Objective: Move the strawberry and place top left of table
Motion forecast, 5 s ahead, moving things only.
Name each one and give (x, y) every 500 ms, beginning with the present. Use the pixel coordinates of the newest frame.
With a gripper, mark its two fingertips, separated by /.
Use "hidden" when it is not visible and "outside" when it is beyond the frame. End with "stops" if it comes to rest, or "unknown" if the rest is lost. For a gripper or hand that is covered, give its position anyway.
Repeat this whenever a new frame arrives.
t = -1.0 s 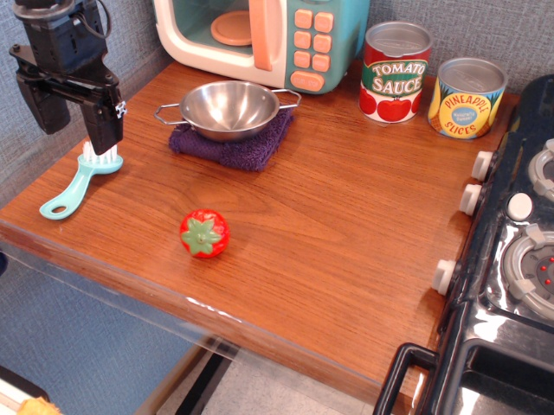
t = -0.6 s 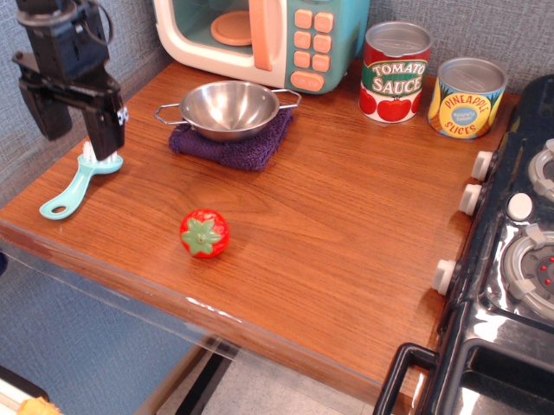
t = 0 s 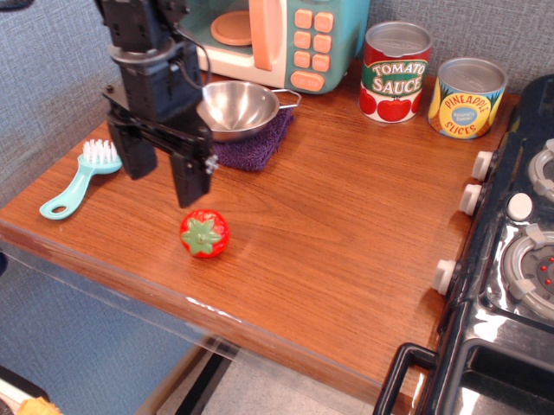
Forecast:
red toy strawberry: (204, 233) (208, 234) (222, 237) (224, 237) (225, 237) (227, 227) (240, 174) (180, 109) (144, 82) (147, 103) (149, 107)
black robot gripper: (142, 175)/(191, 202) (165, 219)/(218, 248) (184, 243)/(238, 271) (190, 246)/(245, 271) (194, 246)/(249, 271) (200, 237)/(250, 257) (214, 185)/(264, 199) (156, 125)/(205, 131) (121, 100)/(169, 102) (120, 110)/(172, 113) (112, 56)/(165, 66)

